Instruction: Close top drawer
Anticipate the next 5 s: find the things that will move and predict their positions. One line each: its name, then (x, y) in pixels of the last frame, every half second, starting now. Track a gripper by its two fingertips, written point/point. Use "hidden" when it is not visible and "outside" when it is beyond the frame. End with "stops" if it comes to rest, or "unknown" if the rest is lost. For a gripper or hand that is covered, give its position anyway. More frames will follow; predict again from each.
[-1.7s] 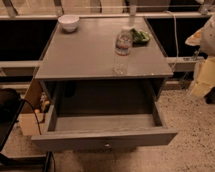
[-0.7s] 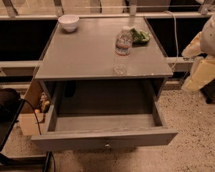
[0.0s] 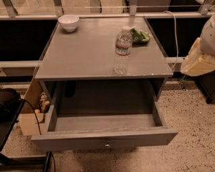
yellow two-finger gripper: (181, 72)/(181, 69) (183, 77)/(183, 74) (185, 83)/(184, 79) (180, 96)/(180, 93) (175, 109)/(176, 106) (174, 113)/(175, 110) (172, 117)/(173, 113) (168, 132)/(170, 128) (167, 141)/(169, 138) (162, 138)/(164, 135) (160, 138)/(162, 135)

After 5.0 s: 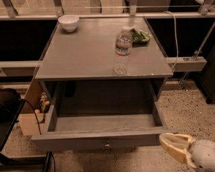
grey wooden drawer: (105, 114) (105, 114) (105, 114) (105, 114) (105, 114) (105, 114) (105, 114) (105, 114) (105, 114) (105, 111) (105, 106)
yellow two-finger gripper: (160, 138)/(162, 135) (157, 145)/(159, 142) (156, 148)/(159, 145) (155, 149)/(158, 146) (154, 151)/(157, 148) (152, 152)/(156, 150) (147, 148)/(150, 146) (142, 143)/(145, 141) (140, 140)/(144, 138) (139, 136)/(142, 133) (136, 129)/(139, 127)

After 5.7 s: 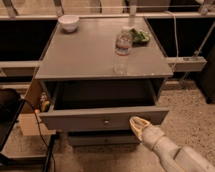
grey wooden drawer: (105, 98) (105, 96) (105, 94) (105, 92) (104, 90) (104, 87) stops
yellow two-finger gripper: (130, 119)/(133, 117) (130, 117)/(133, 115) (130, 114)/(133, 112) (129, 111)/(132, 109) (128, 109)/(131, 107) (126, 107)/(129, 105) (126, 106)/(129, 104) (126, 106)/(129, 104) (126, 106)/(129, 104) (123, 115)/(134, 106) (120, 133)/(147, 111)

